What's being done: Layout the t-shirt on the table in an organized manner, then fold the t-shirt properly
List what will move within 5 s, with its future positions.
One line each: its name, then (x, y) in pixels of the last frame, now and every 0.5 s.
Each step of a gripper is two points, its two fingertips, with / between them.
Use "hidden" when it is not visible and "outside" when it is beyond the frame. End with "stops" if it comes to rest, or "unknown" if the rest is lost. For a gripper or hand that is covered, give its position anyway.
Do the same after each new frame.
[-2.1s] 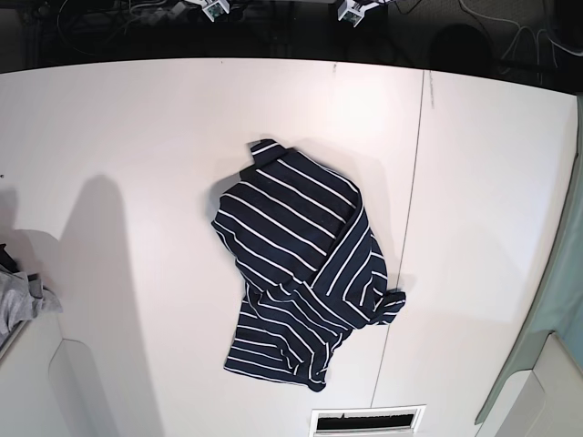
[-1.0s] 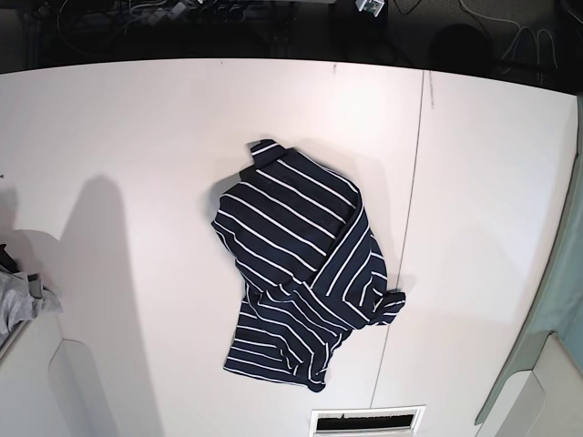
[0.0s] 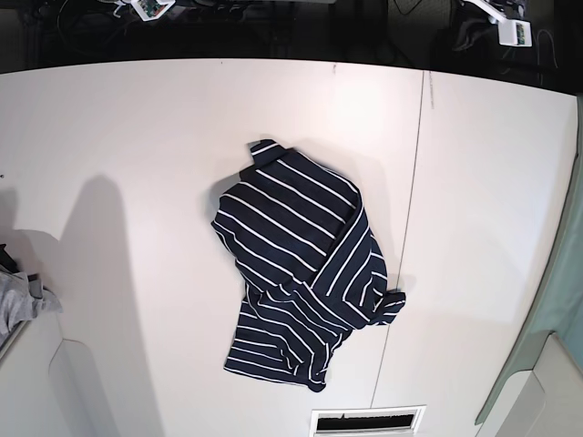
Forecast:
navy white-striped t-shirt: (302, 265) (302, 265) (302, 265) (303, 267) (303, 264) (312, 260) (346, 265) (373, 271) (348, 252) (319, 232) (327, 235)
robot's left gripper: (454, 57)/(449, 57) (505, 164)/(472, 152) (404, 236)/(373, 223) (341, 251)/(316, 244) (305, 255)/(303, 254) (298, 263)/(296, 261) (368, 299)/(366, 298) (411, 306)/(409, 305) (289, 257)/(287, 254) (364, 250)/(362, 249) (364, 241)/(362, 239)
robot's right gripper: outside (234, 143)/(218, 153) (201, 264)/(176, 264) (224, 263)/(203, 261) (231, 278)/(211, 276) (289, 265)/(289, 265) (235, 313)/(235, 313) (239, 321)/(231, 322) (257, 280)/(228, 280) (293, 265)/(262, 267) (300, 258)/(299, 258)

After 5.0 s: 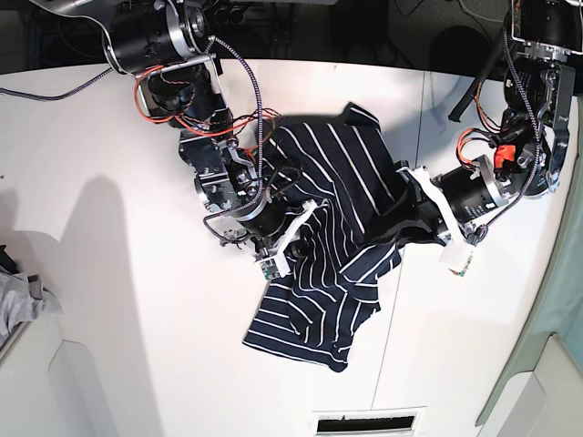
navy white-striped t-shirt: (326, 232) (343, 282) (366, 250) (346, 248) (319, 241) (318, 241) (317, 240) (303, 212) (297, 188) (304, 180) (311, 162)
robot's left gripper: (364, 241)/(362, 239) (436, 309)/(434, 307) (444, 292)/(442, 291) (396, 258)/(395, 256) (351, 227)/(350, 225) (350, 225)/(348, 223) (349, 219)/(348, 217) (328, 218)/(327, 215) (324, 197)/(322, 194) (328, 195)/(327, 192) (360, 207)/(358, 204)
robot's right gripper: (300, 258)/(299, 258) (260, 346)/(259, 346) (250, 313)/(211, 320) (229, 294)/(196, 294) (229, 283)/(217, 285) (218, 314)/(216, 315) (229, 285)/(214, 286) (207, 310)/(207, 310) (294, 305)/(267, 312) (306, 237)/(293, 242) (311, 179)/(297, 184)

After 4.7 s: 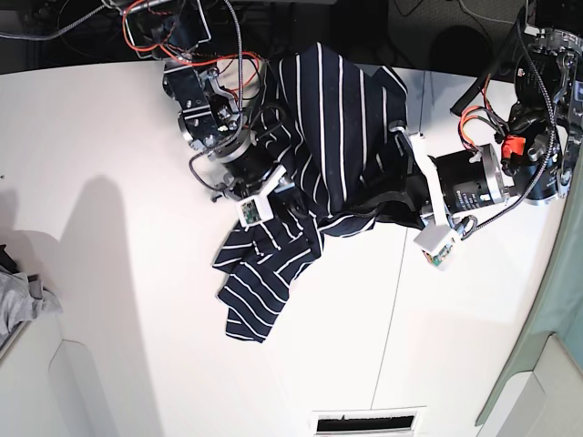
navy white-striped t-shirt: (308, 171) (312, 156) (315, 147) (313, 145) (312, 145) (314, 147) (344, 212) (372, 239) (365, 231) (343, 232) (323, 221)
robot's left gripper: (343, 208)/(341, 205) (361, 208)/(359, 206) (359, 211)/(358, 209) (359, 211)/(357, 209) (359, 211)/(357, 209) (359, 211)/(357, 209) (406, 244)/(404, 242) (494, 287)/(493, 286) (489, 272)/(487, 271) (488, 271)/(486, 270) (446, 276)/(444, 274)
robot's right gripper: (308, 215)/(295, 220) (310, 215)/(291, 222) (267, 239)/(234, 242) (253, 218)/(219, 219) (255, 215)/(223, 215) (261, 226)/(255, 227) (242, 246)/(240, 247) (145, 325)/(142, 325) (161, 282)/(159, 282) (116, 285)/(114, 285) (118, 293)/(116, 293)

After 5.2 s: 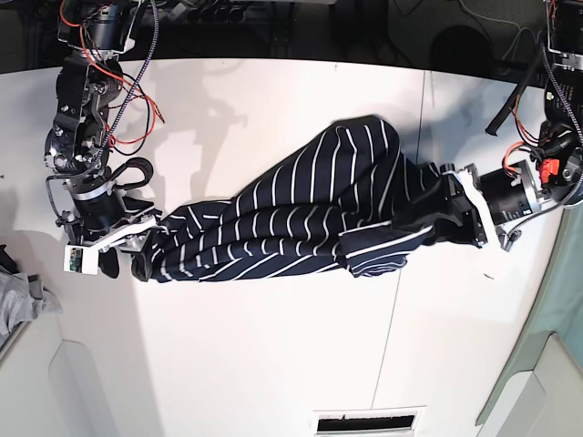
navy white-striped t-shirt: (314, 215) (302, 215) (301, 215) (301, 215) (301, 216) (302, 216) (302, 216) (302, 216) (302, 216) (302, 217) (305, 223)
robot's left gripper: (406, 240)/(391, 226) (401, 238)/(388, 225) (400, 238)/(387, 225) (401, 242)/(388, 228) (405, 248)/(391, 234) (407, 245)/(392, 231) (407, 245)/(392, 231) (406, 247)/(391, 233) (406, 247)/(391, 233) (411, 252)/(388, 231) (458, 268)/(435, 251)
robot's right gripper: (146, 285)/(120, 281) (233, 292)/(207, 294) (365, 269)/(338, 280) (365, 260)/(339, 268) (369, 254)/(343, 263) (374, 253)/(348, 261) (377, 255)/(351, 265) (367, 247)/(340, 257) (374, 246)/(352, 254) (374, 284)/(373, 285) (337, 367)/(335, 368)

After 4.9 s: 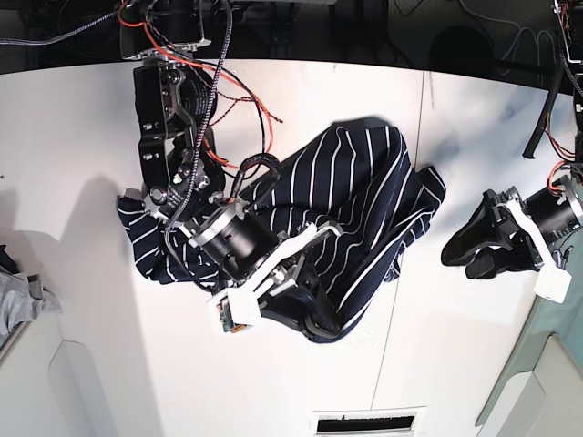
navy white-striped t-shirt: (304, 222) (307, 227) (309, 231) (311, 235) (309, 235) (306, 236) (293, 256) (275, 270) (277, 246) stops
robot's left gripper: (463, 275)/(439, 258) (451, 250)/(429, 233) (457, 250)/(431, 233) (437, 250)/(409, 239) (417, 276)/(390, 268) (377, 260)/(371, 257) (418, 314)/(416, 313) (447, 370)/(445, 367) (419, 278)/(404, 272) (450, 310)/(435, 305) (448, 274)/(431, 268)
robot's right gripper: (335, 344)/(333, 344) (356, 406)/(315, 424) (309, 345)/(266, 356) (200, 274)/(163, 276) (159, 244)/(125, 240) (162, 237)/(134, 231) (93, 274)/(91, 274) outside (76, 291)/(52, 284) (103, 262)/(81, 252) (146, 209)/(126, 196)

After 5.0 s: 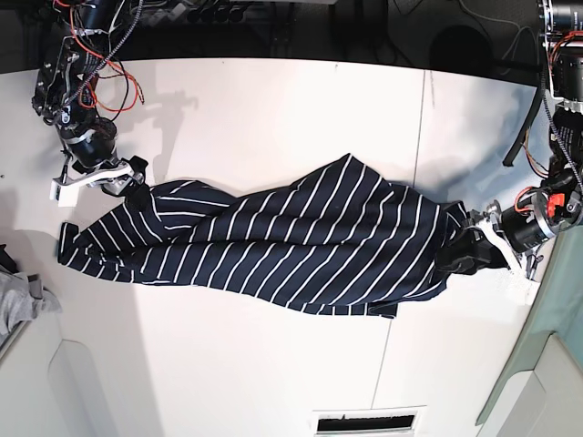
navy white-striped t-shirt: (277, 246) (277, 244) (285, 235) (264, 239) (258, 239) (272, 241) (286, 243) (281, 244) (272, 243) (265, 243) (271, 244)
robot's left gripper: (448, 274)/(431, 268) (429, 273)/(410, 267) (485, 325)/(485, 325) (439, 295)/(439, 294) (413, 257)/(387, 245) (391, 241)/(390, 240) (475, 282)/(474, 282) (437, 294)/(436, 294) (436, 292)/(434, 292) (435, 291)/(434, 291) (460, 296)/(459, 295)
robot's right gripper: (146, 209)/(126, 196) (196, 218)/(195, 217) (150, 278)/(148, 278) (155, 265)/(119, 264) (173, 206)/(139, 205) (159, 198)/(136, 195) (67, 227)/(66, 227) (98, 225)/(73, 216) (157, 186)/(133, 175) (162, 206)/(140, 193) (168, 202)/(167, 202)

